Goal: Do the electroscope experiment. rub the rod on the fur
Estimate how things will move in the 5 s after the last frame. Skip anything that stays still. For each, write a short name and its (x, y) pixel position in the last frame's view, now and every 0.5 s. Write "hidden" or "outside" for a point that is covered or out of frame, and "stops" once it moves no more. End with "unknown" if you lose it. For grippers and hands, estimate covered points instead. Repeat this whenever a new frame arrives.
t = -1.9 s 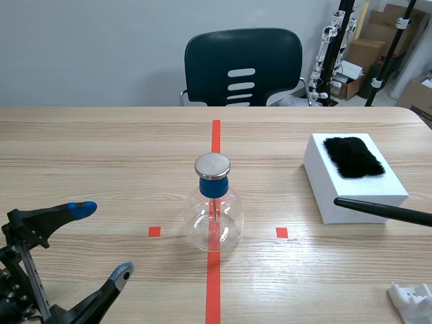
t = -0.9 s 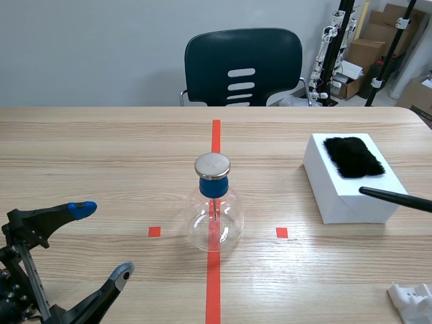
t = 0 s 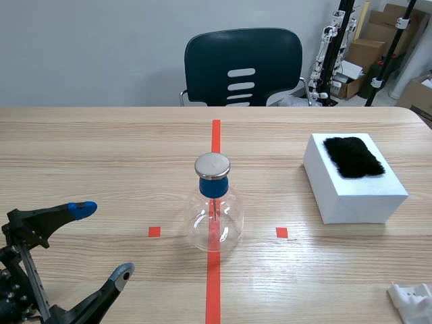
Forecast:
black rod: hidden (414, 99) (403, 139) (397, 167) (391, 157) (390, 157) (386, 152) (384, 149) (387, 155) stops

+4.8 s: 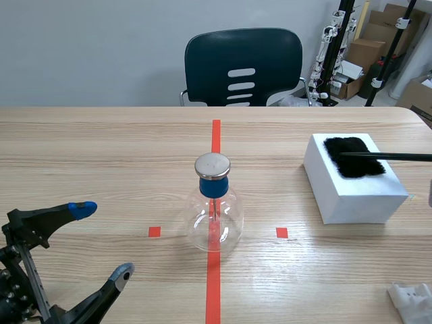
black rod: (387, 156) (393, 158) (397, 160) (399, 160) (402, 161) (394, 185) (379, 224) (364, 263) (357, 278) stops

